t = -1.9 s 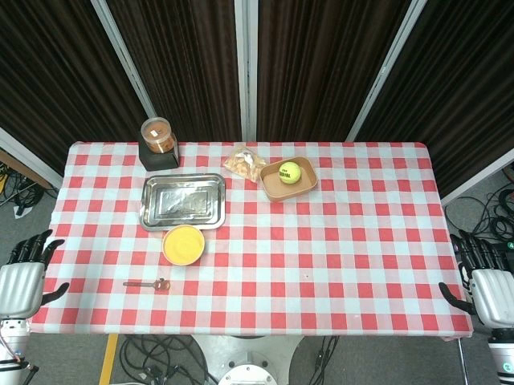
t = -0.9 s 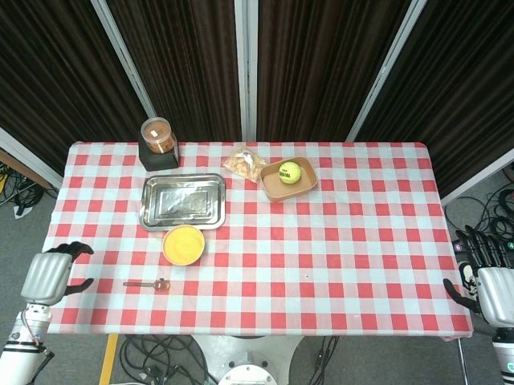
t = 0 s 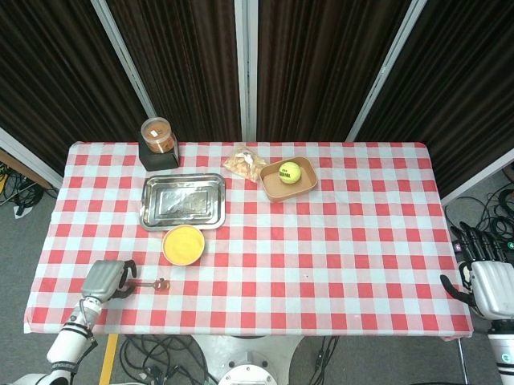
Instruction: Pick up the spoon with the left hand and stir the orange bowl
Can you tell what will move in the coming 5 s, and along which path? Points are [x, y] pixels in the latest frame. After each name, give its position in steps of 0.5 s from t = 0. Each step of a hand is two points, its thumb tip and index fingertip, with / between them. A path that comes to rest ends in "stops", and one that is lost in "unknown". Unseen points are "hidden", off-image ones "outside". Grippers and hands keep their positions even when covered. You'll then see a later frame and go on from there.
metal spoon: [148, 285] [148, 285] [149, 283] [145, 266] [153, 248] [171, 243] stops
left hand: [133, 287]/[135, 276] [138, 289]/[140, 280] [140, 286]/[141, 280] [135, 267]/[136, 261] [142, 248]/[144, 242] [160, 242]/[162, 236] stops
right hand: [442, 276]/[451, 227] [443, 276]/[452, 228] [444, 278]/[455, 229] [448, 275]/[459, 226] [451, 273]/[461, 224] [449, 271]/[460, 222] [450, 272]/[461, 223] [453, 273]/[464, 223] stops

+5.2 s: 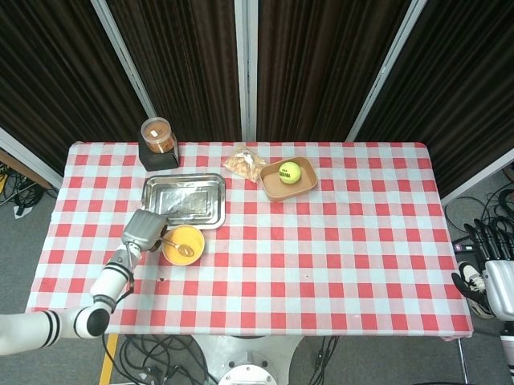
metal spoon: [173, 245] [169, 237] [170, 232] [176, 239] [176, 239] [174, 236] [174, 234] [177, 241] [174, 238] [172, 233] [173, 231]
left hand: [160, 241]/[163, 235] [156, 235]/[160, 230] [162, 230]/[166, 225] [168, 237]/[172, 232] [165, 236]/[169, 231] [164, 233]/[168, 228] [167, 233]/[171, 227] [169, 239]/[173, 234] [161, 235]/[165, 229] [160, 231]/[165, 226] [165, 230]/[169, 225]

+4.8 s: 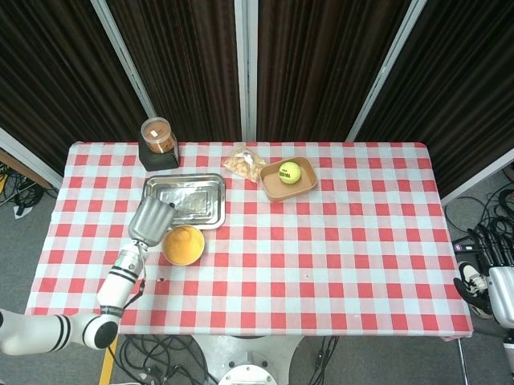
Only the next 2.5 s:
metal spoon: [173, 230] [175, 232] [175, 230] [169, 230] [177, 221] [181, 210]
left hand: [163, 229]/[168, 225] [167, 231]/[171, 226] [167, 229]/[171, 223] [163, 228]/[167, 222] [167, 218]/[171, 213] [166, 210]/[168, 204]

